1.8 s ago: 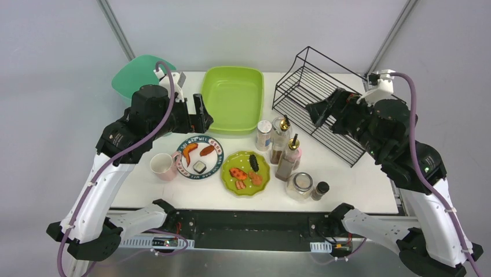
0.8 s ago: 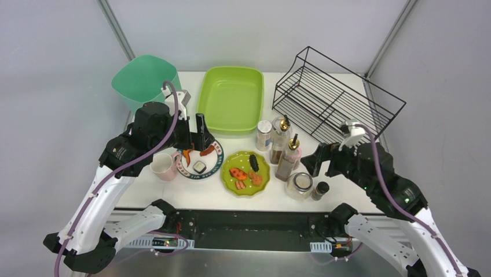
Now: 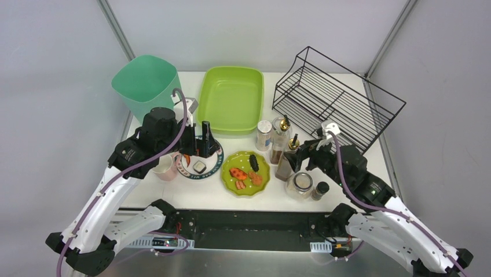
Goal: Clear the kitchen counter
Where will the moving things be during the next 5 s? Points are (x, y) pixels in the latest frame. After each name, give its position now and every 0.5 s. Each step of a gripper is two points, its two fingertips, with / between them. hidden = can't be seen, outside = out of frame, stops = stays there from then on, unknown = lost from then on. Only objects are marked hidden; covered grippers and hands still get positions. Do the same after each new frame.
glass oil bottle with gold spout: (288, 160) (287, 160) (286, 161) (286, 161) (287, 161) (296, 154) (322, 128) (333, 87) (348, 70) (366, 58) (381, 57)
robot's left gripper: (198, 141)/(219, 146) (197, 141)/(218, 147) (197, 141)/(217, 147) (196, 141)/(217, 147) (196, 142)/(217, 148) (196, 143)/(216, 149) (195, 143)/(216, 149) (195, 143)/(216, 150) (199, 146)/(219, 153) stops
robot's right gripper: (284, 152)/(303, 142) (279, 150)/(294, 142) (280, 147)/(289, 143) (284, 145)/(291, 142) (284, 145)/(291, 141) (292, 133)/(300, 129) (324, 105)/(334, 102) (335, 57)/(348, 55) (347, 28)/(358, 29) (392, 24)/(402, 28) (406, 31)/(415, 36)

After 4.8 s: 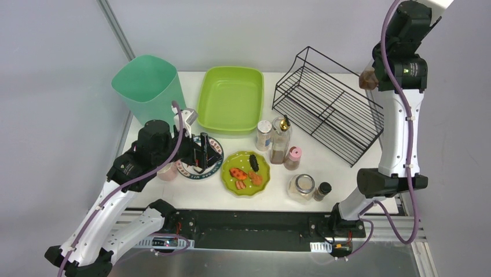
glass oil bottle with gold spout: (381, 55) (381, 60) (381, 67) (381, 79) (380, 90) stops
robot's right gripper: (408, 26)/(417, 31) (404, 36)/(412, 41) (406, 41)/(414, 46) (399, 60)/(405, 65) (398, 70)/(404, 76) (401, 74)/(406, 80) (397, 73)/(407, 84) (394, 68)/(411, 86) (395, 64)/(417, 82) (356, 51)/(388, 62) (299, 95)/(326, 93)

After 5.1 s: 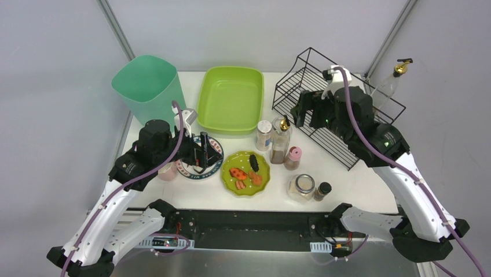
glass oil bottle with gold spout: (280, 142) (280, 142) (280, 142) (280, 142) (280, 142) (284, 126) (297, 101) (315, 74) (330, 58) (340, 53) (346, 52)
robot's right gripper: (293, 109)/(317, 106) (279, 138)/(299, 131) (274, 131)/(291, 126) (274, 128)/(286, 124) (277, 126)/(285, 123) (282, 112)/(291, 110) (292, 74)/(303, 72) (316, 36)/(328, 36) (343, 12)/(354, 15) (358, 10)/(368, 14) (365, 14)/(374, 19)

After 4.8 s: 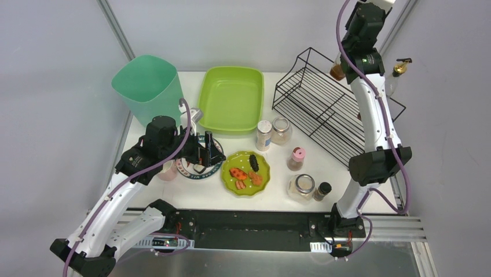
glass oil bottle with gold spout: (347, 50) (346, 57) (344, 64) stops
robot's right gripper: (365, 12)/(374, 16) (354, 33)/(363, 36) (354, 39)/(363, 43) (354, 37)/(371, 45) (346, 34)/(370, 44) (323, 75)/(350, 79) (294, 135)/(315, 135) (297, 167)/(319, 169) (293, 176)/(316, 177) (292, 183)/(314, 183) (293, 184)/(311, 184)

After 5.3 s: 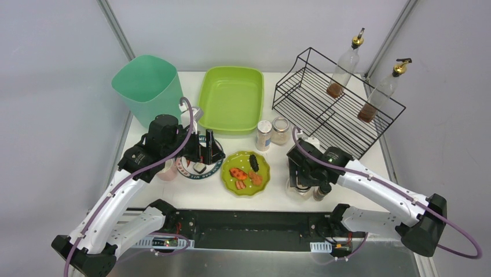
wide glass jar with metal lid: (301, 187) (309, 165) (332, 135) (345, 121) (352, 123) (357, 124) stops
robot's right gripper: (294, 183)/(312, 182) (305, 162)/(324, 162) (327, 128)/(346, 133) (341, 111)/(359, 119) (350, 112)/(368, 120) (353, 114)/(370, 124) (349, 113)/(371, 125) (337, 121)/(359, 132) (296, 139)/(318, 144) (277, 122)/(299, 128) (273, 117)/(294, 124)

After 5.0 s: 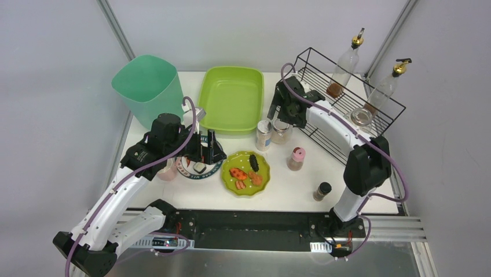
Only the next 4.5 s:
round glass jar with beige contents: (281, 131) (281, 131) (281, 131) (284, 130) (291, 112) (314, 97) (325, 101) (329, 104) stops
robot's right gripper: (273, 118)/(294, 124) (272, 120)/(292, 126) (274, 122)/(289, 125) (277, 124)/(293, 126) (286, 101)/(304, 105) (314, 84)/(331, 91) (327, 88)/(343, 96) (328, 93)/(344, 101) (327, 92)/(345, 101) (320, 90)/(341, 100)

